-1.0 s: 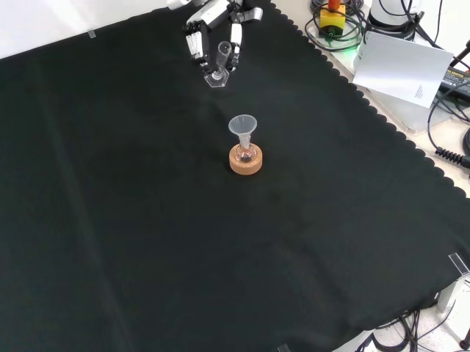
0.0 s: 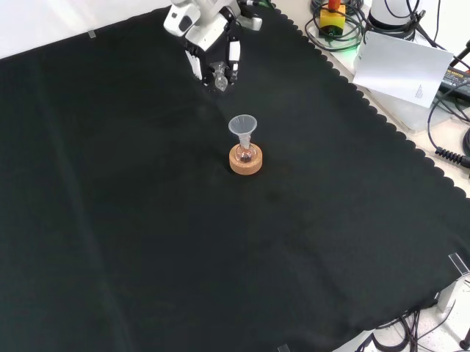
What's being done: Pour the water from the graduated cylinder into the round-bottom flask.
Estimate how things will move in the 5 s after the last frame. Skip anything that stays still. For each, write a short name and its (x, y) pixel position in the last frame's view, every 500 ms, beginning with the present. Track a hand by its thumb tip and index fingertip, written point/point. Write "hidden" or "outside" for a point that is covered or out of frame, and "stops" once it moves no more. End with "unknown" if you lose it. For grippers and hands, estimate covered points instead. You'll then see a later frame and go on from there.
clear graduated cylinder: (220, 76) (226, 79) (232, 82) (235, 85) (237, 88) (237, 90) (237, 91) (239, 93) (240, 95) (238, 88) (237, 84)
white and black robot hand: (208, 82)/(231, 81) (214, 86)/(237, 82) (221, 91)/(244, 83) (224, 94)/(247, 85) (227, 96)/(249, 87) (227, 97)/(248, 87) (227, 98)/(248, 86) (227, 98)/(248, 86) (228, 98)/(249, 85) (225, 90)/(247, 79) (224, 87)/(246, 75)

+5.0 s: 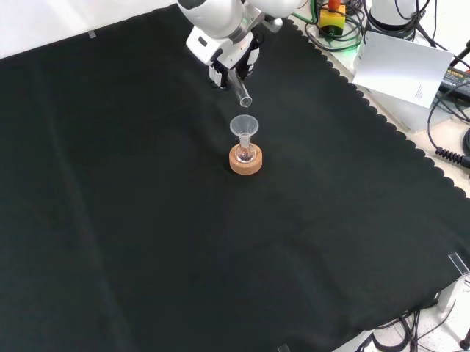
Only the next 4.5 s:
clear graduated cylinder: (237, 84) (238, 91) (239, 95) (239, 95) (239, 95) (239, 94) (239, 93) (239, 90) (229, 70) (216, 47)
white and black robot hand: (224, 87)/(246, 75) (225, 94)/(246, 82) (225, 98)/(247, 86) (226, 97)/(247, 86) (226, 96)/(247, 85) (225, 95)/(246, 83) (225, 94)/(247, 83) (226, 94)/(249, 83) (217, 76)/(241, 69) (204, 54)/(228, 52)

